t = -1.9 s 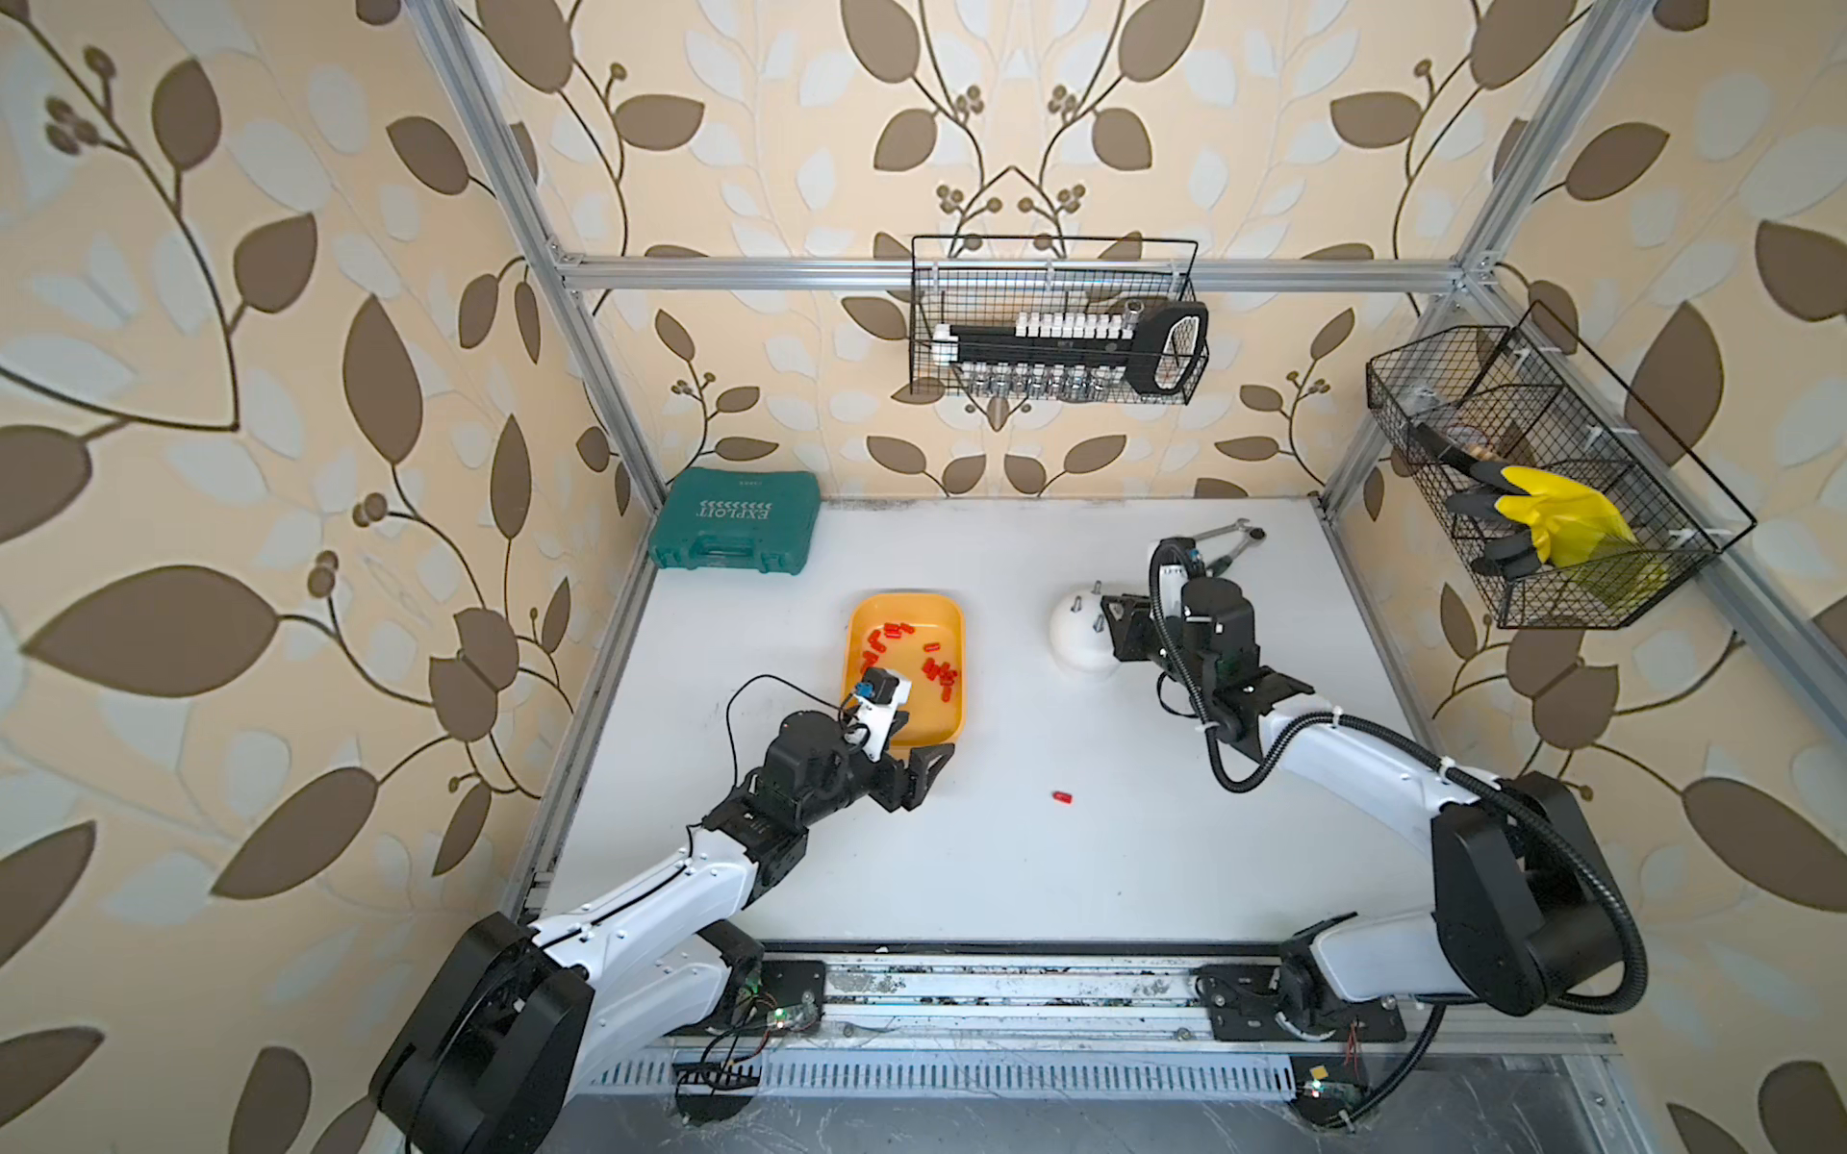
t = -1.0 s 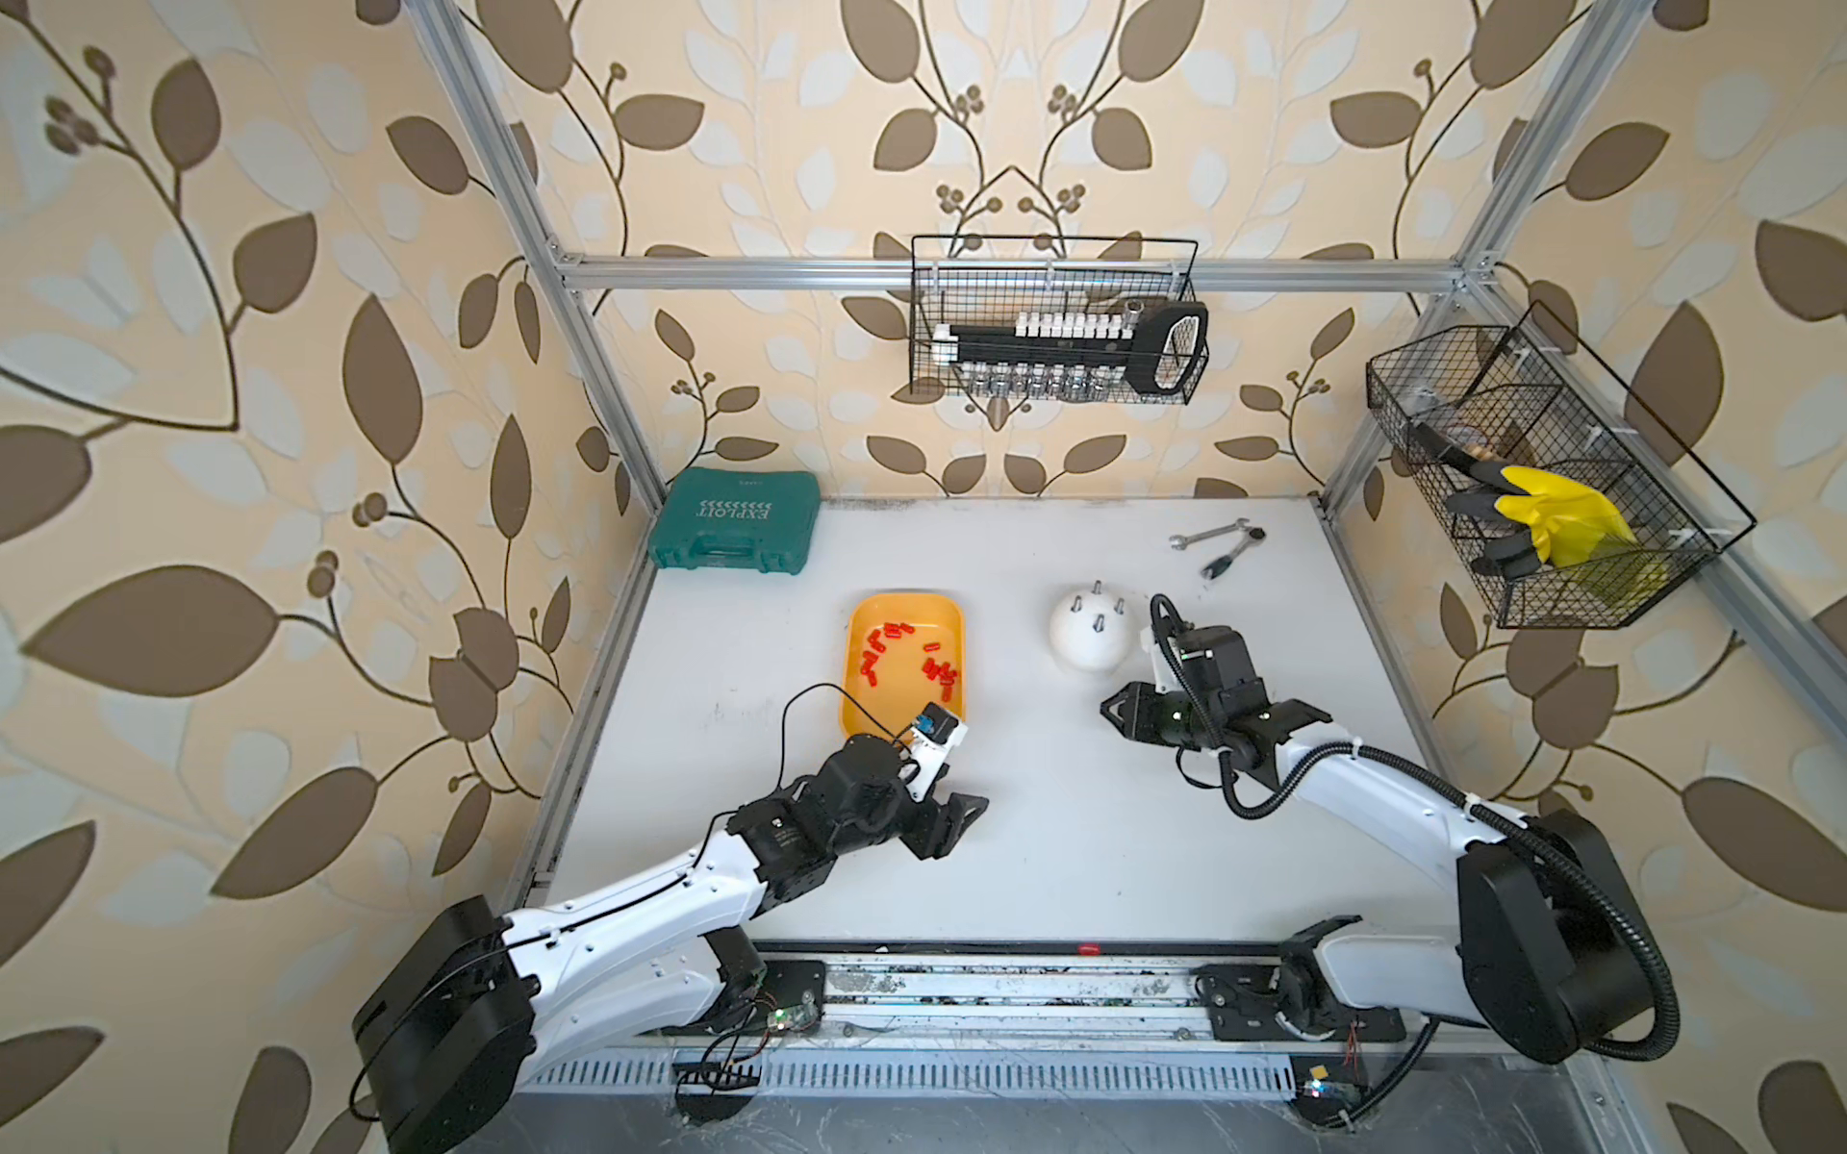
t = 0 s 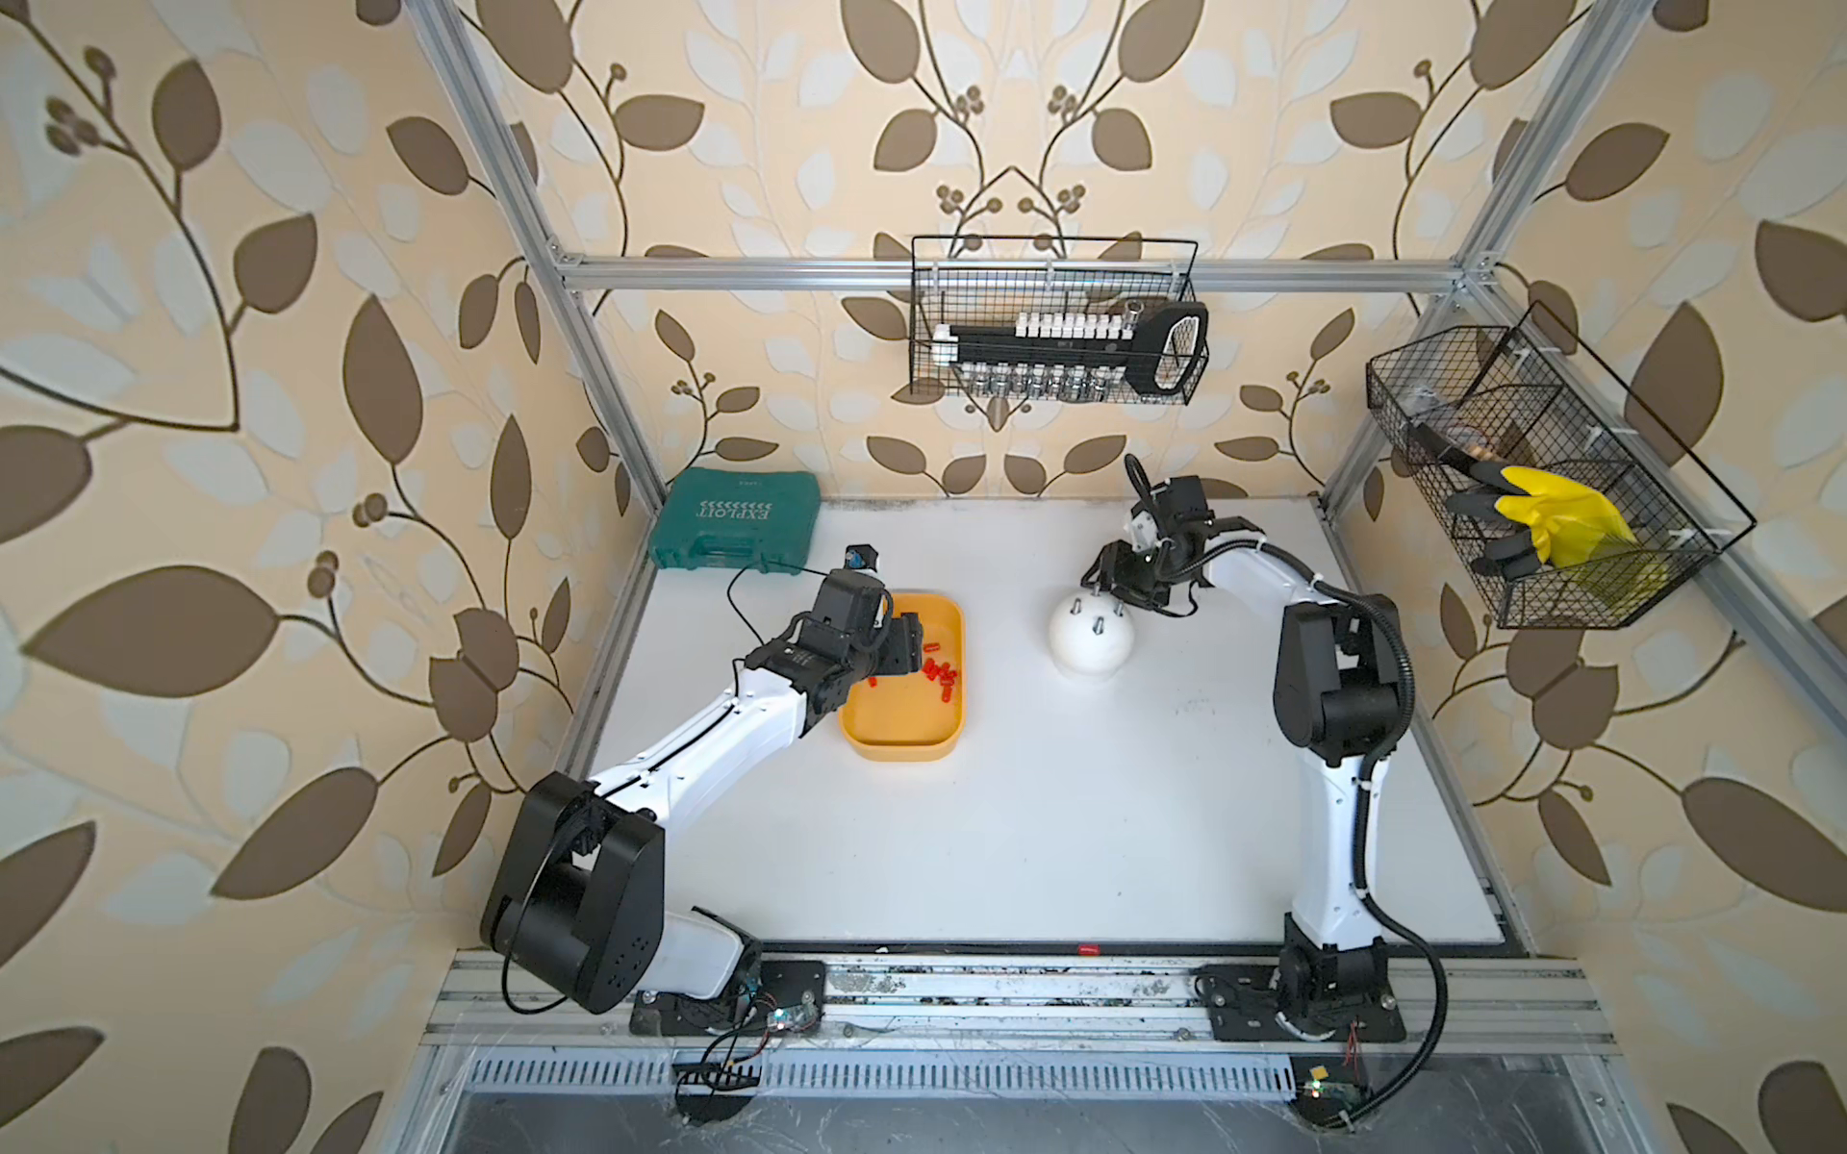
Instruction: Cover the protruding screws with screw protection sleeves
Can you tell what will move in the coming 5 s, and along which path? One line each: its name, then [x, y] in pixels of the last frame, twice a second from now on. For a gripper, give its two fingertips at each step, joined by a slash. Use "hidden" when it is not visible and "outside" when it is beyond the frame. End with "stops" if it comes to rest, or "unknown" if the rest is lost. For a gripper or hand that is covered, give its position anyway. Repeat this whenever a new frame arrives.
white dome with screws: [1091, 629] [1079, 687] stops
robot's left gripper: [873, 634]/[921, 632] [871, 661]/[915, 659] [892, 638]/[915, 635] [918, 649]/[936, 646] [923, 657]/[939, 656] [930, 655]/[934, 655] [918, 640]/[934, 640] [925, 657]/[941, 661] stops
robot's right gripper: [1084, 580]/[1110, 593] [1063, 635]/[1089, 649] [1125, 592]/[1157, 605] [1120, 616]/[1153, 626] [1120, 610]/[1153, 620] [1119, 610]/[1152, 620] [1115, 612]/[1147, 623] stops

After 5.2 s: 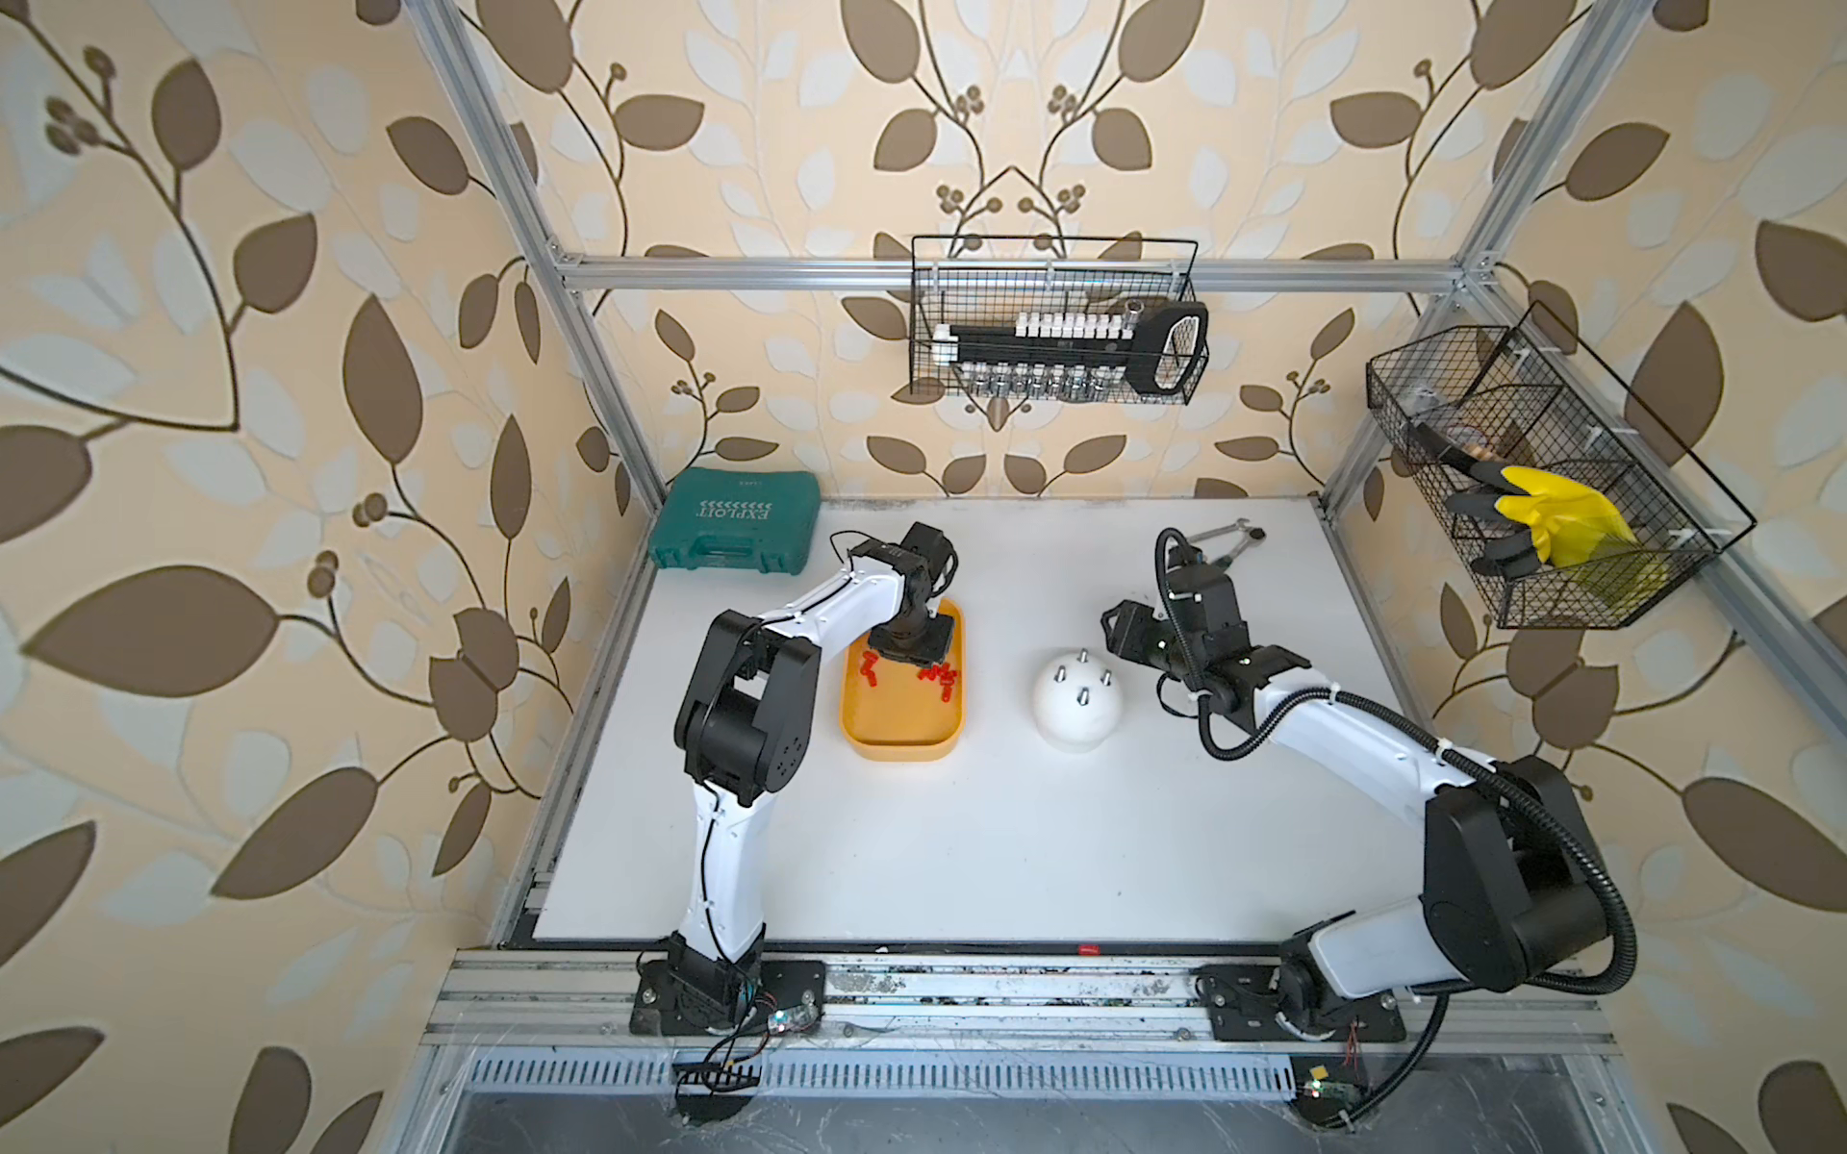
red screw sleeve: [926, 669] hidden [923, 672] [923, 669] [923, 669] hidden hidden [1045, 635] [1059, 633] [1066, 646] [1062, 661]
robot's left gripper: [917, 660]/[931, 663] [917, 674]/[930, 677] [917, 669]/[934, 673] [919, 665]/[931, 668] [920, 665]/[930, 668] [921, 660]/[929, 662] [933, 605]/[942, 606] [1018, 611]/[1025, 612] [1061, 618]/[1068, 619] [1066, 628]/[1072, 630] [1066, 634]/[1072, 636]
robot's right gripper: [1105, 618]/[1137, 627] [1103, 618]/[1136, 628] [1103, 619]/[1135, 629] [1103, 619]/[1135, 629] [1103, 619]/[1135, 629] [1101, 620]/[1133, 629] [1115, 637]/[1148, 646] [1138, 646]/[1170, 654] [1153, 647]/[1185, 656] stops

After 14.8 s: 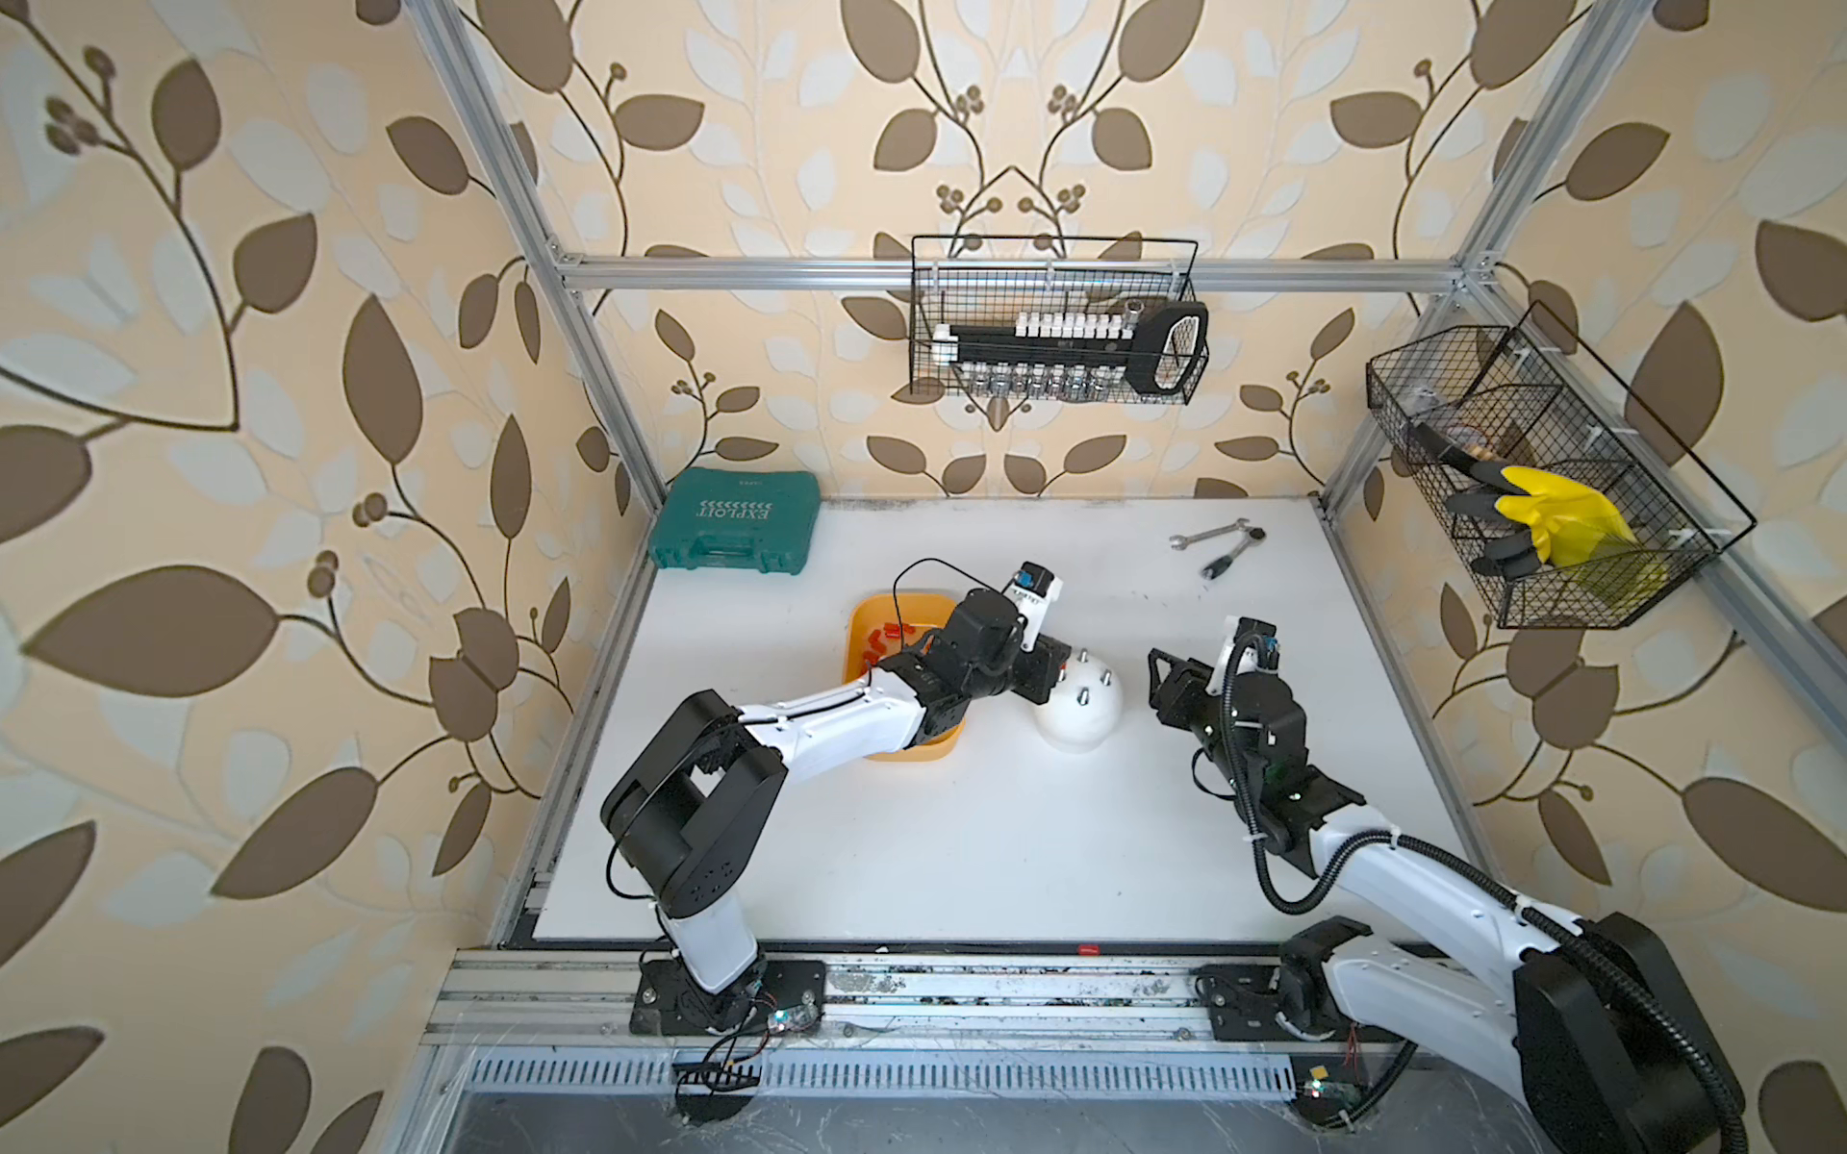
robot's left gripper: [1063, 649]/[1068, 651] [1063, 650]/[1068, 652] [1056, 661]/[1071, 669] [1044, 640]/[1079, 656] [1031, 664]/[1065, 677] [1014, 622]/[1057, 639] [904, 627]/[937, 624] [926, 655]/[947, 653] [927, 662]/[942, 661] [922, 661]/[930, 660] [914, 654]/[934, 657]
robot's right gripper: [1153, 654]/[1186, 664] [1153, 654]/[1186, 664] [1152, 655]/[1185, 665] [1152, 655]/[1185, 665] [1145, 660]/[1178, 670] [1136, 625]/[1171, 632] [1037, 588]/[1070, 585] stops

